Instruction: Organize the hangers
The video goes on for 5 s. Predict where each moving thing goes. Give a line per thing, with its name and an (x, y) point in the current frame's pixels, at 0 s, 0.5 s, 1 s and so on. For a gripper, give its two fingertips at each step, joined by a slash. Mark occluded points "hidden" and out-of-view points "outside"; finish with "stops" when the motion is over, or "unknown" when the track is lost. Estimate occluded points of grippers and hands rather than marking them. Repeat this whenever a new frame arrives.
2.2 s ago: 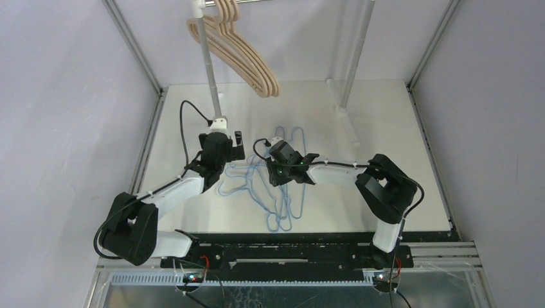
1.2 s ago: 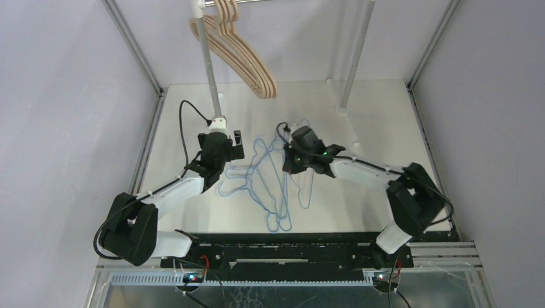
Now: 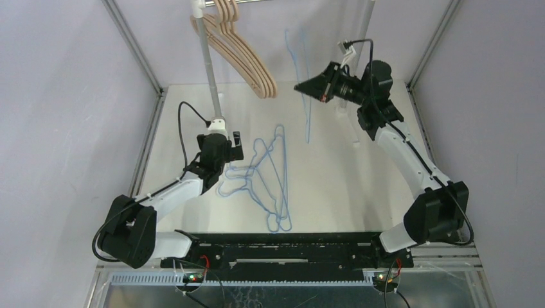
blue wire hanger: (303, 81) (292, 54) (281, 39) (271, 42) (270, 47) (272, 49) (271, 48) stops
blue wire hanger: (269, 171) (269, 171) (269, 171) (269, 171) (269, 171) (269, 171) (269, 171) (269, 171) (270, 171) (270, 170) (289, 146)
robot's left gripper: (215, 147)/(238, 146) (215, 147)/(238, 145) (215, 147)/(238, 145) (215, 147)/(238, 145) (215, 147)/(238, 145) (214, 147)/(237, 145) (214, 147)/(237, 145) (208, 147)/(231, 144) (201, 149)/(225, 144) stops
robot's right gripper: (296, 86)/(296, 86) (283, 58)/(283, 58) (271, 39)/(271, 39) (264, 48)/(264, 48) (267, 63)/(275, 68) (292, 80)/(311, 78) (283, 159)/(306, 149) (267, 186)/(285, 176) (263, 192)/(276, 184) (270, 188)/(270, 188) (289, 153)/(289, 153)

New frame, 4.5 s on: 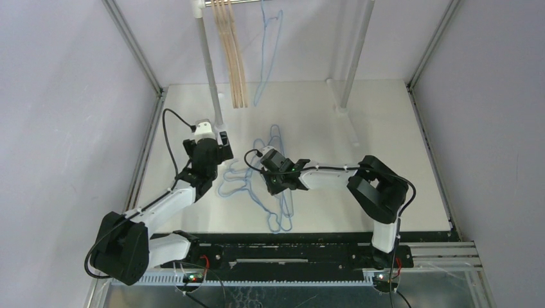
blue wire hanger: (270, 170) (290, 144) (310, 118) (306, 74) (296, 43) (288, 43) (283, 47) stops
robot's right gripper: (271, 188)/(271, 188) (291, 152)/(291, 152) (311, 139)/(311, 139) (305, 88)/(305, 88) (290, 47)/(290, 47) (286, 53)/(286, 53) (291, 75)/(305, 78) (290, 139)/(312, 134) (266, 197)/(279, 187) (257, 204)/(266, 197) (260, 201)/(260, 201)

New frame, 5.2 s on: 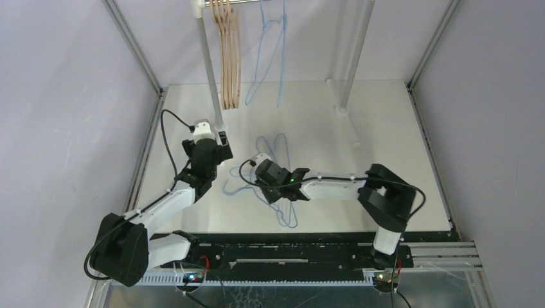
blue wire hanger: (271, 177) (300, 162) (312, 140) (318, 106) (330, 69) (333, 40) (323, 33) (284, 47) stops
robot's right gripper: (268, 194)/(268, 194) (301, 169)/(301, 169) (313, 141)/(313, 141) (322, 112)/(322, 112) (337, 76)/(337, 76) (342, 40)/(342, 40) (323, 46)/(323, 46) (289, 56)/(290, 56) (304, 73)/(326, 73) (305, 114)/(331, 108) (273, 190)/(293, 176)

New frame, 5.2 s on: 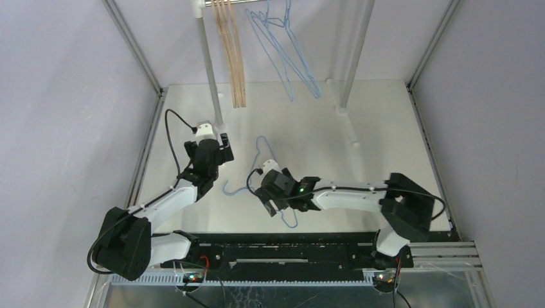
blue wire hanger: (267, 183) (270, 182) (277, 177) (291, 164) (294, 154) (288, 149) (283, 147) (282, 147) (275, 149) (264, 154) (264, 156)
robot's left gripper: (202, 152)/(225, 146) (202, 152)/(225, 146) (202, 152)/(225, 147) (201, 152)/(225, 146) (205, 151)/(228, 145) (208, 150)/(231, 145) (235, 163)/(252, 155) (264, 159)/(273, 150) (277, 149)/(280, 146) (281, 146)/(281, 146) (266, 148)/(278, 147)
robot's right gripper: (269, 206)/(286, 192) (265, 212)/(277, 201) (270, 204)/(270, 204) (291, 177)/(291, 177) (296, 169)/(296, 169) (284, 158)/(284, 158) (282, 156)/(282, 156) (281, 157)/(281, 157) (278, 161)/(278, 161) (285, 163)/(285, 163) (298, 154)/(312, 153)

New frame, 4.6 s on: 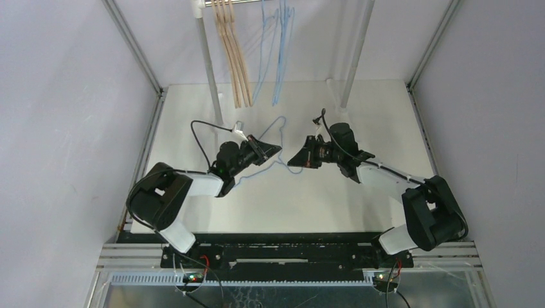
blue wire hanger: (265, 155) (264, 156) (263, 157) (263, 157) (261, 155) (265, 156) (276, 160) (272, 159) (268, 159) (265, 160) (261, 159)
robot's left gripper: (280, 147)/(281, 147) (259, 147)/(275, 148) (253, 155)/(268, 161) (255, 166)/(267, 172) (267, 164)/(268, 165) (277, 170)/(277, 170) (284, 167)/(284, 167) (284, 167)/(284, 167) (285, 166)/(285, 166) (285, 167)/(285, 167) (274, 169)/(274, 169)
robot's right gripper: (289, 162)/(289, 162) (302, 151)/(321, 150) (315, 146)/(334, 148) (316, 148)/(334, 151) (317, 150)/(334, 153) (317, 154)/(333, 156) (313, 163)/(326, 167) (289, 164)/(302, 167) (285, 155)/(294, 159) (282, 151)/(286, 153) (281, 148)/(285, 150)

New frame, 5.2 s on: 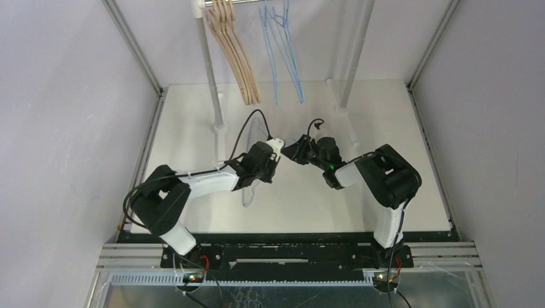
blue wire hanger: (259, 158) (256, 157) (256, 157) (256, 157) (256, 158) (261, 160) (285, 158) (309, 146) (316, 128) (291, 102) (266, 77)
robot's left gripper: (271, 171)/(274, 173) (267, 167)/(275, 172) (264, 161)/(279, 169) (254, 164)/(270, 170) (261, 174)/(261, 174) (267, 176)/(267, 176) (285, 177)/(285, 177) (303, 165)/(303, 165) (321, 159)/(321, 159) (295, 109)/(295, 109) (278, 96)/(278, 96)
robot's right gripper: (280, 150)/(283, 151) (279, 147)/(282, 148) (279, 148)/(282, 149) (279, 148)/(283, 149) (280, 144)/(284, 145) (294, 152)/(304, 152) (335, 160)/(359, 161) (338, 165)/(360, 166) stops

